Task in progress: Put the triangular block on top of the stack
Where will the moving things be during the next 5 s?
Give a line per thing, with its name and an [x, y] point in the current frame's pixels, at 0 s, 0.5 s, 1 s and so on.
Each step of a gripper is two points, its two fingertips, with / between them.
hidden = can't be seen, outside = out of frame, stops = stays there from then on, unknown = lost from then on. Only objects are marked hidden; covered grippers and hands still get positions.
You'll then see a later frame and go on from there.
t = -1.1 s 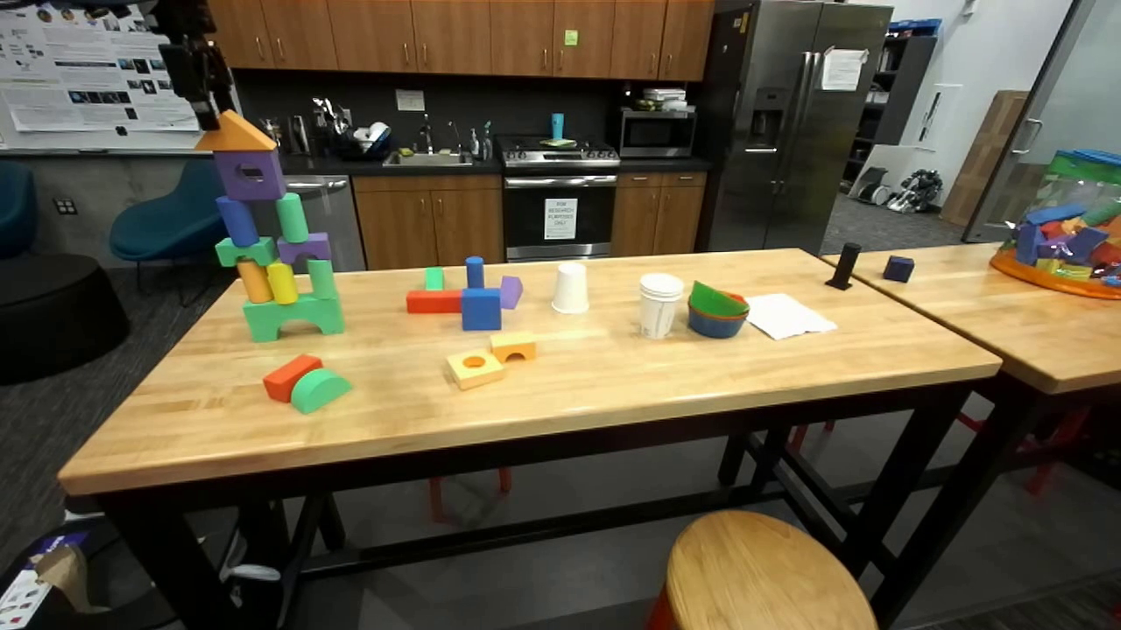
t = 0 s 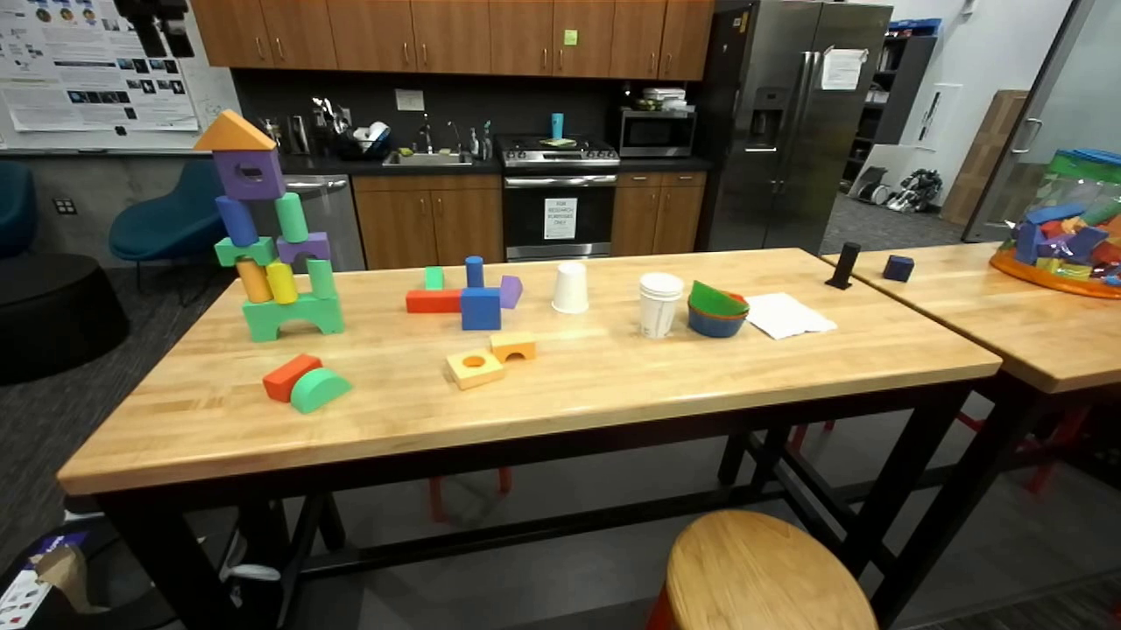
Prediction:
gripper: [185, 60]/[160, 60] [189, 62]/[159, 62] [193, 66]/[142, 73] [195, 60]/[124, 69] [177, 22]/[106, 44] [184, 35]/[113, 56] [168, 83]/[91, 103] [78, 128]/outside [55, 250]/outside [91, 291]/[3, 299] [93, 287]/[12, 288]

